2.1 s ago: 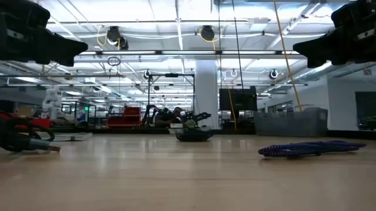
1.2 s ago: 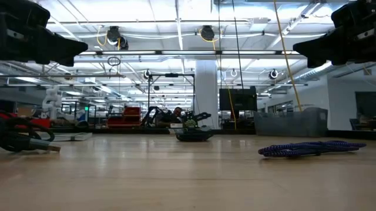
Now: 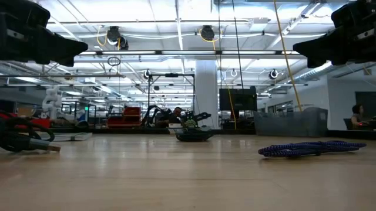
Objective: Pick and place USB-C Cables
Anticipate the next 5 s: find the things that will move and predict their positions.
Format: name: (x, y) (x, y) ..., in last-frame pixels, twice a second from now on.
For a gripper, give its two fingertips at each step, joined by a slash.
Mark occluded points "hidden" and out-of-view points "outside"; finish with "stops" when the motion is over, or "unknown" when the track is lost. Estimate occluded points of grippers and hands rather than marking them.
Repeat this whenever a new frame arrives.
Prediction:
robot's left gripper: (86, 47)/(85, 47) (86, 47)/(85, 47) (86, 51)/(85, 51) (87, 53)/(85, 52) (89, 50)/(87, 49) outside outside outside outside outside outside
robot's right gripper: (296, 55)/(296, 55) (297, 6)/(297, 6) outside outside outside outside outside outside outside outside (294, 33)/(294, 34)

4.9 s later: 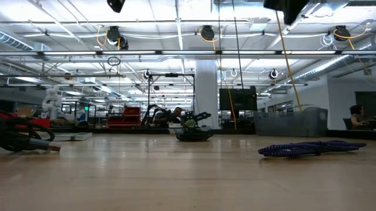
purple braided cable: (311, 148) (311, 148) (311, 148) (311, 148) (311, 148) (310, 148) (308, 147) (320, 117) (314, 84) (310, 54) (297, 35)
robot's right gripper: (288, 27)/(288, 27) (311, 51)/(304, 54) (336, 106)/(319, 107) (341, 136)/(314, 135) (344, 147)/(317, 145) (333, 154)/(322, 152) (330, 153)/(327, 152) (340, 116)/(338, 116) (325, 83)/(323, 83) (318, 54)/(317, 55) (305, 38)/(304, 38)

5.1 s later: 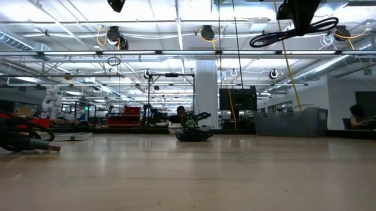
purple braided cable: (294, 32) (281, 46) (282, 56) (284, 69) (285, 90) (286, 109) (289, 120) hidden hidden hidden hidden
robot's left gripper: outside outside outside outside outside outside outside outside outside outside (104, 2)/outside
robot's right gripper: (303, 36)/(302, 36) (285, 49)/(285, 49) (287, 58)/(288, 58) (289, 65)/(289, 65) (286, 85)/(286, 84) (290, 110)/(290, 110) (293, 121)/(294, 121) (293, 124)/(294, 123) (286, 104)/(290, 103) (278, 69)/(281, 72) (261, 44)/(261, 49)

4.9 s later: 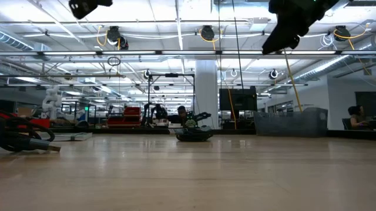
black coiled USB cable: (21, 136) (21, 136) (21, 136) (21, 136) (21, 136) (17, 137) (13, 137) (8, 138) (7, 139) (7, 138) (43, 103)
robot's left gripper: (111, 5)/(110, 2) (77, 21)/(76, 18) (36, 62)/(25, 46) (24, 86)/(15, 72) (15, 92)/(3, 74) outside outside outside outside outside outside
robot's right gripper: (263, 48)/(264, 52) (256, 38)/(256, 42) (254, 35)/(253, 39) (254, 36)/(253, 38) (254, 36)/(253, 39) (256, 37)/(254, 40) (255, 36)/(253, 39) (256, 37)/(254, 40) (256, 37)/(254, 40) (254, 36)/(253, 39) (248, 42)/(247, 44)

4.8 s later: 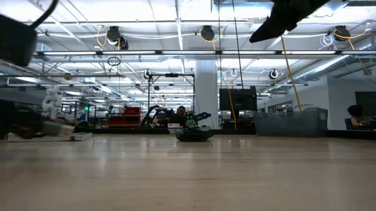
black coiled USB cable: (23, 124) (73, 72) (97, 40) (121, 8) (147, 8) (164, 14) (190, 19) (201, 23) (204, 26) (204, 27) (204, 22)
robot's left gripper: outside (67, 83)/(66, 80) (128, 22)/(128, 20) outside (156, 5)/(156, 3) (173, 13)/(173, 11) (199, 18)/(200, 17) (214, 26)/(215, 25) stops
robot's right gripper: (252, 38)/(251, 41) (246, 48)/(244, 50) (246, 50)/(246, 52) (247, 45)/(245, 49) (233, 14)/(232, 20) outside/(219, 5) outside/(207, 3) outside/(206, 4) outside/(204, 4) outside/(197, 3) outside/(197, 2)

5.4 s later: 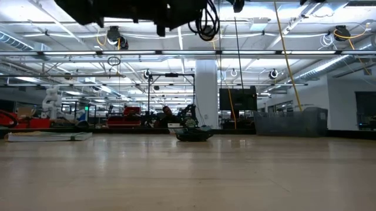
black coiled USB cable: (204, 18) (227, 20) (253, 17) (266, 21) (266, 21) (273, 52) (281, 75) (289, 97) (292, 110) (292, 115) (292, 121)
robot's left gripper: (204, 14)/(208, 5) (178, 9)/outside (174, 13)/(174, 2) (174, 13)/(174, 2) (176, 6)/outside (177, 0)/outside stops
robot's right gripper: outside outside outside outside/(255, 1) (252, 8)/(253, 9) (257, 46)/(258, 46) (267, 81)/(268, 82) (277, 101)/(278, 101) (282, 114)/(283, 114) (281, 117)/(282, 117) (276, 106)/(280, 107)

